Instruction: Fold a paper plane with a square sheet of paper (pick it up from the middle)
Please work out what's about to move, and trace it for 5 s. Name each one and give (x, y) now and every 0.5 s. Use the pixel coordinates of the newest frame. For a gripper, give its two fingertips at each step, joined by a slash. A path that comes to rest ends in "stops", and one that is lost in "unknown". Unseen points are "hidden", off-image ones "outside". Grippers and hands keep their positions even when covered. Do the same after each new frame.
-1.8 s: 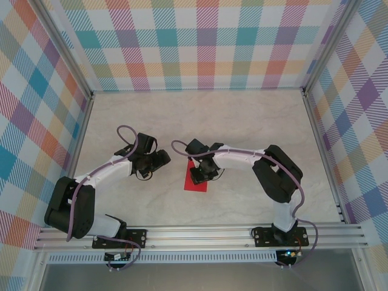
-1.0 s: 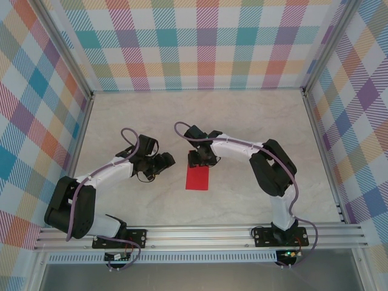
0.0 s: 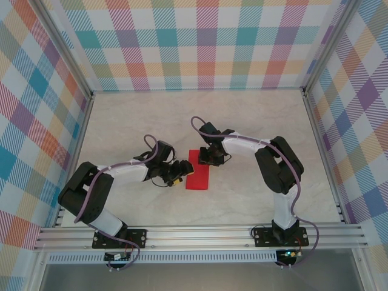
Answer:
robot's left gripper: (182, 180)/(193, 173) (188, 183)/(193, 179) (189, 180)/(190, 180) (188, 180)/(189, 180) (191, 180)/(194, 178) (195, 177)/(198, 174) (195, 177)/(198, 175) (198, 174)/(201, 171) (197, 174)/(201, 171) (198, 173)/(203, 168) (198, 172)/(203, 167)
robot's right gripper: (202, 163)/(209, 164) (202, 163)/(208, 164) (200, 161)/(207, 162) (201, 165)/(206, 166) (203, 170)/(206, 170) (204, 170)/(207, 171) (204, 170)/(206, 171) (203, 170)/(206, 171) (202, 168)/(207, 170) (207, 167)/(213, 169) (207, 171)/(214, 172)

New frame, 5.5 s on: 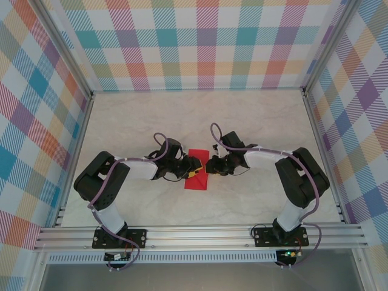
robot's right gripper: (206, 172)/(210, 173) (206, 169)/(206, 169) (205, 170)/(206, 170) (205, 170)/(206, 170) (205, 171)/(206, 171) (205, 166)/(209, 166) (204, 174)/(206, 174) (201, 185)/(202, 185) (203, 185)/(204, 185) (200, 183)/(202, 183) (200, 185)/(201, 185)

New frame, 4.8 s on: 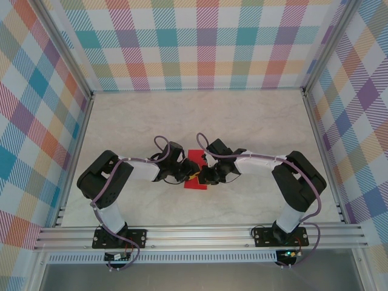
robot's left gripper: (197, 174)/(199, 171) (196, 174)/(199, 171) (196, 174)/(199, 171) (196, 174)/(198, 171) (195, 174)/(198, 171) (199, 177)/(200, 175) (200, 180)/(200, 180) (198, 179)/(198, 178) (191, 172)/(191, 172) (182, 162)/(183, 162) (186, 163)/(187, 162)

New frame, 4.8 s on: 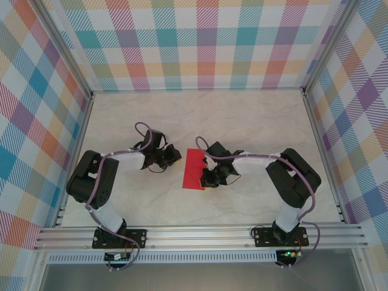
robot's left gripper: (181, 158)/(182, 158) (191, 169)/(192, 169) (192, 172)/(193, 172) (193, 172)/(194, 171) (193, 172)/(193, 171) (193, 172)/(193, 171) (193, 172)/(193, 171) (193, 172)/(193, 171) (192, 171)/(195, 168) (188, 169)/(194, 165) (192, 170)/(196, 167)
robot's right gripper: (203, 187)/(203, 187) (199, 167)/(202, 167) (202, 172)/(203, 172) (203, 173)/(204, 173) (200, 182)/(200, 182) (202, 185)/(202, 185) (203, 187)/(204, 187) (208, 192)/(208, 192) (203, 174)/(205, 174) (204, 170)/(206, 170) (205, 168)/(206, 168)

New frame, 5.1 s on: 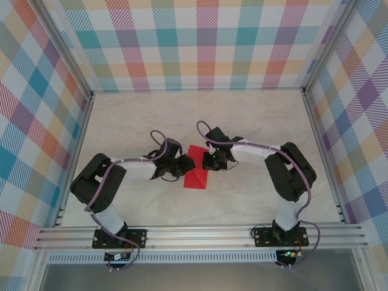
red paper sheet: (197, 167) (192, 161) (152, 157) (156, 158) (173, 157) (182, 158) (185, 159) stops
robot's left gripper: (193, 168)/(195, 167) (186, 160)/(186, 160) (158, 147)/(159, 147) (164, 154)/(165, 154) (185, 159)/(189, 160) (192, 158)/(203, 159) (177, 153)/(191, 150) (165, 164)/(178, 158) (165, 163)/(178, 156) (164, 163)/(177, 156) (172, 161)/(183, 155)
robot's right gripper: (205, 168)/(206, 168) (212, 153)/(223, 155) (221, 149)/(242, 152) (228, 150)/(249, 155) (236, 151)/(257, 159) (234, 153)/(254, 161) (210, 158)/(225, 165) (194, 166)/(206, 173) (190, 169)/(199, 175) (191, 171)/(194, 173) (197, 175)/(197, 175)

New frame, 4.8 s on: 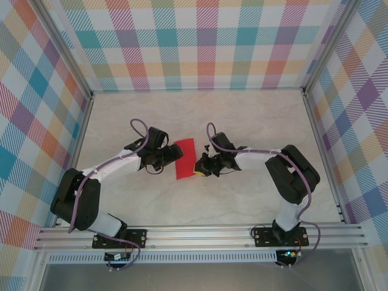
red paper sheet: (186, 158) (189, 164) (187, 164) (188, 164) (190, 165) (189, 165) (188, 164) stops
robot's left gripper: (166, 162)/(179, 155) (180, 161)/(187, 156) (182, 164)/(186, 161) (182, 165)/(186, 163) (180, 164)/(184, 162) (179, 165)/(183, 163) (179, 165)/(183, 163) (179, 165)/(183, 163) (178, 162)/(182, 160) (177, 163)/(179, 162) (177, 163)/(178, 162)
robot's right gripper: (194, 172)/(194, 172) (200, 177)/(200, 177) (196, 172)/(198, 173) (199, 174)/(199, 174) (201, 176)/(201, 176) (200, 173)/(201, 174) (198, 171)/(198, 171) (191, 168)/(191, 168) (188, 167)/(188, 167) stops

